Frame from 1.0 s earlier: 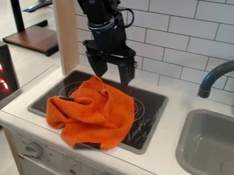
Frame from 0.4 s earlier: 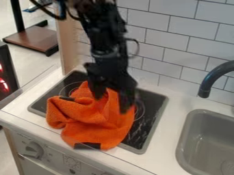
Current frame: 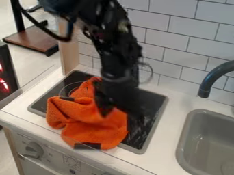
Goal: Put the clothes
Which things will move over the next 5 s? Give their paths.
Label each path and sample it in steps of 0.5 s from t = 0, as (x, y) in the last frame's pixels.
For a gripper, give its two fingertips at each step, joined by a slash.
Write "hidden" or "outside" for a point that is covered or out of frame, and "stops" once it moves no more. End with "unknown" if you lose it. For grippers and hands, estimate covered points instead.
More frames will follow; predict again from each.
orange cloth: (93, 114) (93, 114) (93, 114) (93, 115) (94, 115) (92, 116) (93, 113) (92, 104) (88, 101) (85, 105) (80, 103)
black robot gripper: (103, 117)/(132, 134) (104, 126)/(131, 145) (102, 140)/(127, 157) (104, 143)/(121, 157) (108, 145)/(116, 153) (115, 136)/(121, 140) (120, 105)/(125, 107) (103, 73)/(107, 74) (78, 73)/(82, 74) (60, 93)/(64, 94) (51, 103)/(56, 103)

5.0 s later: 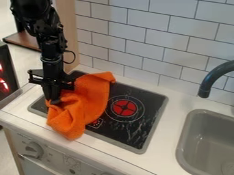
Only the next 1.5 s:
orange cloth: (80, 103) (81, 105) (83, 104) (84, 106)
black robot gripper: (51, 103)/(56, 103) (43, 93)/(60, 97) (40, 79)/(66, 83) (40, 56)/(68, 58)

